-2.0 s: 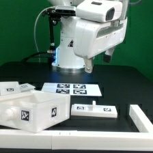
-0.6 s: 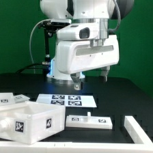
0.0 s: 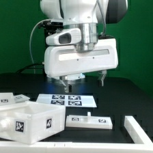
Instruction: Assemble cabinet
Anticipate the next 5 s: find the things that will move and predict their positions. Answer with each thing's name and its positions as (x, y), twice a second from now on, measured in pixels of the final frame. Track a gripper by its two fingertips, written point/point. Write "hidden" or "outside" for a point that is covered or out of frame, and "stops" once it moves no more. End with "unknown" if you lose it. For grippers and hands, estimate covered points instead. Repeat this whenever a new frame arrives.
white cabinet door with handle: (89, 122) (89, 122) (89, 122) (89, 122) (89, 121) (91, 115) (98, 106) (93, 107) (93, 109) stops
gripper: (71, 91)/(97, 87) (73, 98)/(102, 95) (72, 101)/(101, 98) (74, 116)/(103, 113) (78, 118)/(98, 116) (88, 112)/(91, 112) (97, 101)/(99, 101) (92, 101)/(94, 101) (88, 103)/(95, 102) (79, 89)/(104, 86) (73, 87)/(100, 84)

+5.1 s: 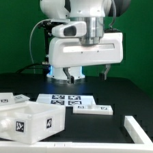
white cabinet body: (27, 121) (27, 121) (27, 121) (27, 121) (27, 121) (27, 121) (32, 118) (57, 108) (67, 105) (78, 103) (94, 106)
gripper: (73, 84)/(100, 81) (73, 83)/(99, 80) (56, 86)/(79, 84) (39, 102)/(61, 99) (33, 118)/(53, 113) (42, 116)/(45, 115) (44, 116)/(47, 115) (83, 103)/(86, 103) (85, 104)/(88, 104) (94, 104)/(97, 104) (98, 106)/(100, 107)

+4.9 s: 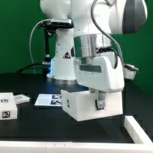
white cabinet body: (93, 104) (102, 112) (106, 118) (110, 124) (112, 127) (113, 128) stops
gripper: (98, 106)/(99, 106) (101, 114)/(101, 115) (101, 116)/(102, 117) (112, 134)/(113, 136) (112, 135)/(113, 137) (115, 140)/(116, 142) (114, 139)/(115, 142) (109, 109)/(117, 116) (107, 106)/(117, 113) (113, 100)/(132, 105) (106, 98)/(134, 100)

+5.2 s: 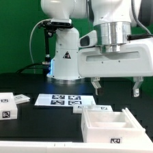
white cabinet door with handle: (93, 109) (93, 109) (93, 109) (93, 109) (93, 109) (93, 109) (93, 109) (93, 109) (93, 109) (93, 106) (93, 101)
gripper: (101, 95)/(131, 96) (99, 96)/(132, 96) (92, 96)/(123, 95) (81, 98)/(110, 97) (79, 99)/(108, 99) (82, 102)/(109, 101) (78, 105)/(104, 105) (82, 106)/(108, 107) (88, 106)/(105, 107) (96, 106)/(97, 107) (93, 98)/(95, 99)

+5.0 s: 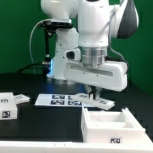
white cabinet door with handle: (93, 101) (97, 99) (102, 95) (113, 90) (113, 89) (112, 89) (113, 91) (112, 92) (110, 95) (108, 97) (109, 98)
gripper: (93, 98)/(95, 99) (96, 96)/(97, 96) (102, 90)/(103, 91) (112, 86)/(113, 87) (117, 86)/(117, 87) (112, 83)/(113, 84) (113, 86)/(114, 87) (109, 89)/(110, 90) (106, 91)/(107, 92) (108, 92)/(108, 93) (111, 92)/(111, 93)

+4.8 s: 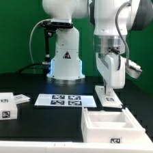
white cabinet door with handle: (108, 97) (110, 98) (111, 99) (111, 101) (112, 103) (114, 108) (115, 111) (119, 116) (121, 119) stops
gripper: (109, 92)/(109, 93) (110, 93)/(111, 94) (111, 95)/(111, 95) (112, 98)/(113, 99) (112, 99)/(112, 99) (116, 105)/(116, 106) (116, 106)/(116, 107) (121, 113)/(122, 114) (122, 115)/(123, 116) (121, 113)/(124, 117) (119, 107)/(129, 118)

